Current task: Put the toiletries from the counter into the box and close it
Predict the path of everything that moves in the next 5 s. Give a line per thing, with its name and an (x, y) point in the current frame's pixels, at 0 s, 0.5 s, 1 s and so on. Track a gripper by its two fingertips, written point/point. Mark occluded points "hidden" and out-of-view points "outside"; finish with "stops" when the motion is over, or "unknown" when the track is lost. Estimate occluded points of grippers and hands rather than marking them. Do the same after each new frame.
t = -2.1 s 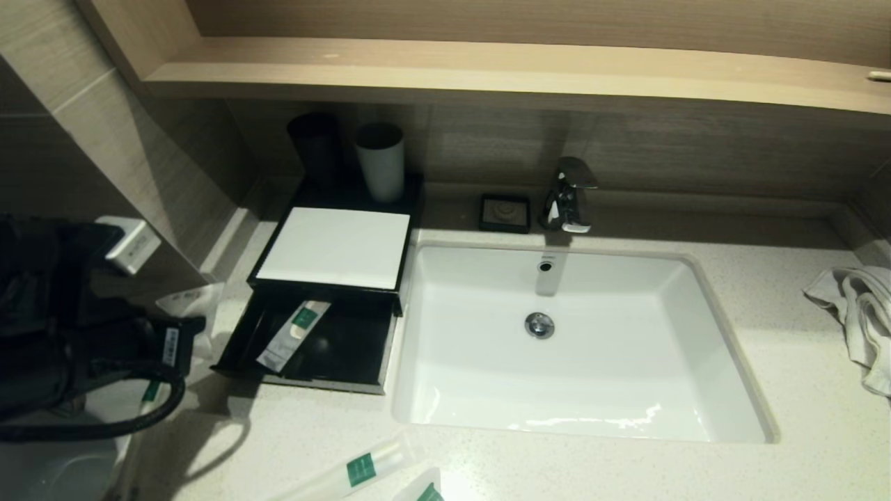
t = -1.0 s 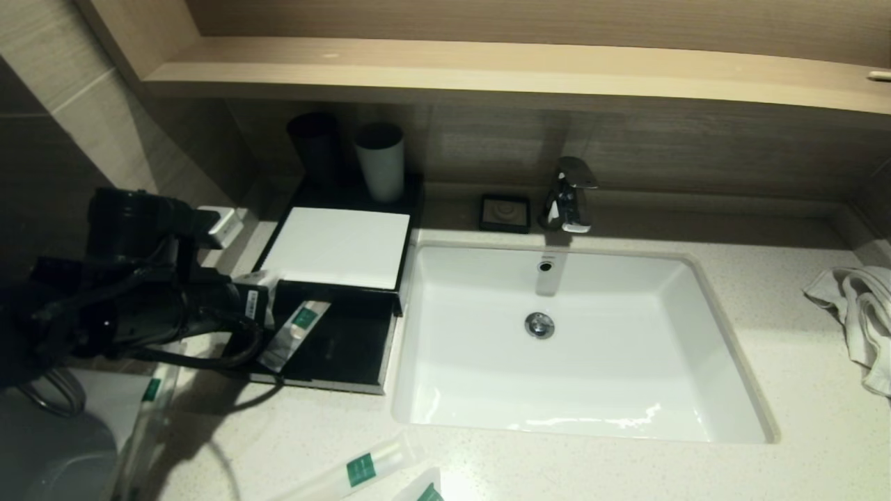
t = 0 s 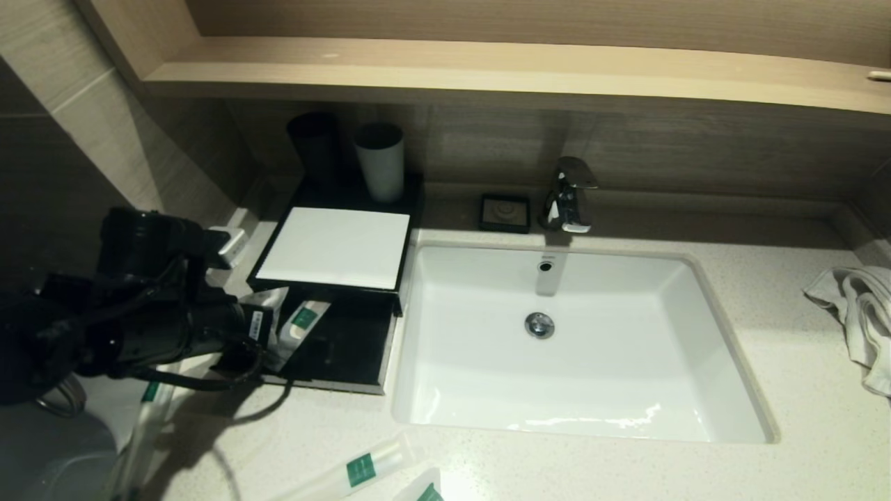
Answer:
small white toiletry pouch with green label: (259, 317) (268, 320) (273, 321) stops
robot's left gripper: (263, 318)/(265, 318) (271, 322)/(273, 323) (279, 329)/(281, 330) (283, 323)/(285, 323) (272, 321)/(300, 325) (258, 310)/(312, 317) (251, 299)/(315, 305) (252, 291)/(301, 295) (280, 299)/(282, 299) stops

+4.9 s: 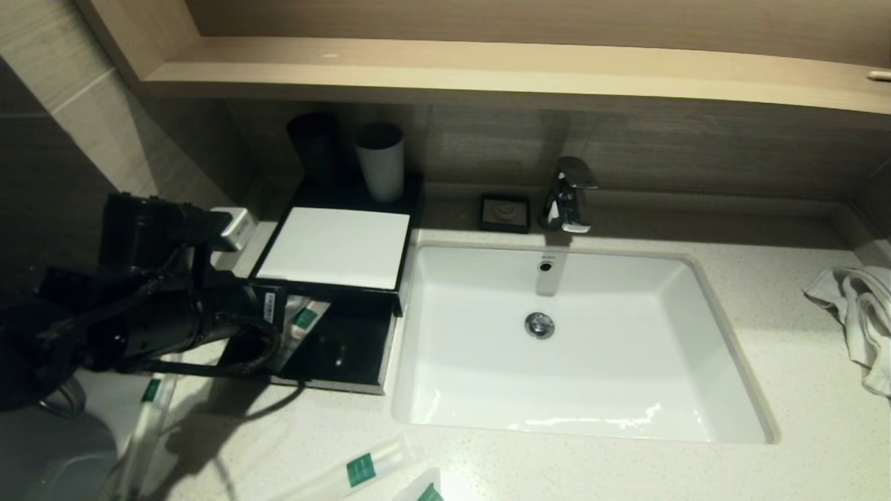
robot's left gripper: (278, 298)/(280, 299) (274, 300)/(276, 300) (272, 305)/(274, 306) (272, 311)/(274, 311) (274, 316)/(276, 316) (265, 295)/(267, 296) (261, 295)/(263, 295) (261, 304)/(262, 304) (264, 310)/(266, 311) stops

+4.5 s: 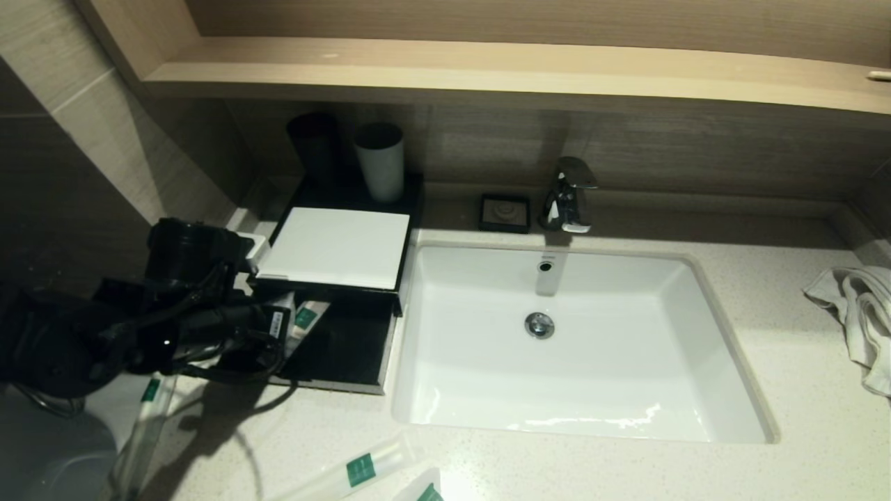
robot's left gripper: (270, 317)/(271, 318) (270, 314)/(271, 315) (260, 297)/(262, 297) (246, 299)/(248, 299) (230, 364)/(232, 365) (193, 480)/(194, 482) outside outside outside (250, 497)/outside (243, 479)/outside

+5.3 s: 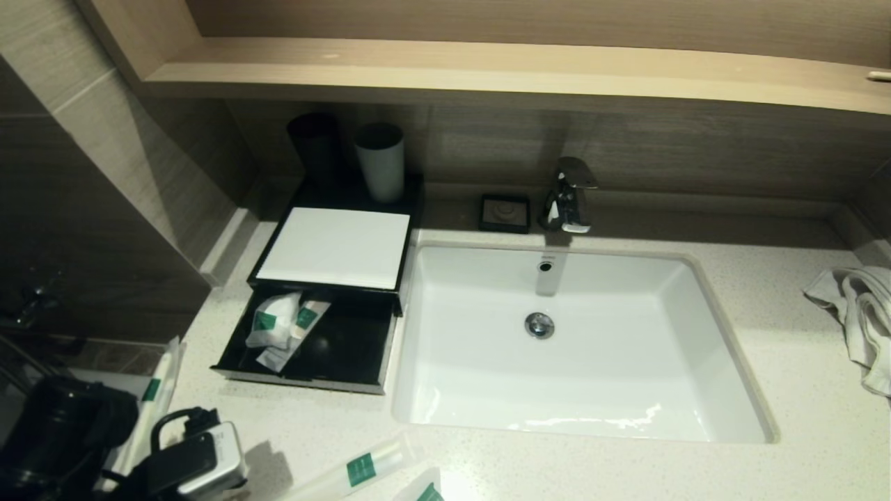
robot's left gripper: (242, 478)/outside (243, 475)/outside (242, 474)/outside (237, 457)/outside (229, 443)/outside (234, 473)/outside (225, 492)/outside (235, 475)/outside (242, 465)/outside (242, 457)/outside (240, 456)/outside

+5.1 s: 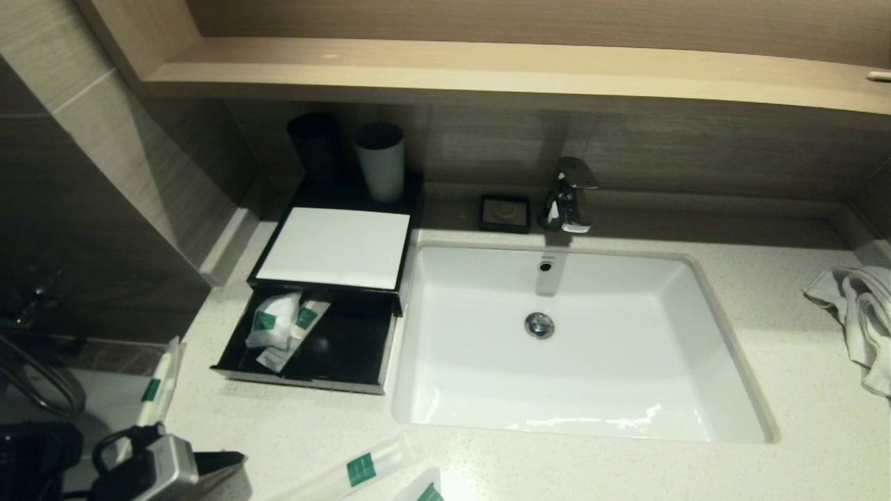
long white toiletry packet with green label: (338, 479) (338, 479) (338, 479) (338, 479) (338, 479) (338, 479) (338, 479) (338, 477) (340, 470) (348, 452) (359, 418)
robot's left gripper: (240, 458)/outside (241, 457)/outside (247, 460)/outside (254, 469)/outside (252, 468)/outside (252, 468)/outside (254, 477)/outside outside outside (272, 490)/(273, 493) (306, 451)/(307, 454)

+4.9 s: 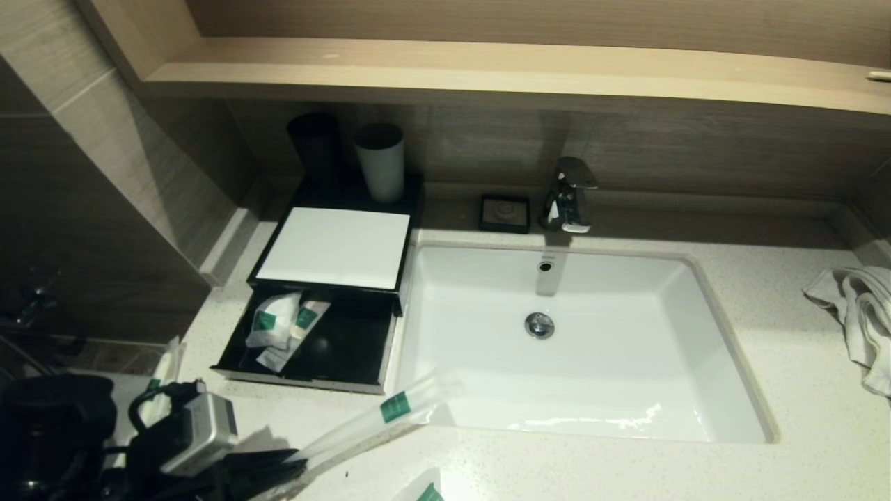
long white toiletry packet with green label: (363, 427) (330, 360) (297, 293) (268, 281) (251, 308) (244, 326) (249, 338) (254, 351) (270, 351) (285, 342) (297, 328)
robot's left gripper: (301, 457)/(302, 460) (305, 385)/(307, 387) (270, 317)/(272, 317) (231, 321)/(234, 321) (201, 358)/(204, 359) (184, 387)/(188, 387) (188, 393)/(192, 394) (194, 401)/(197, 402) (222, 392)/(225, 392) (251, 371)/(254, 372) (272, 354)/(275, 354)

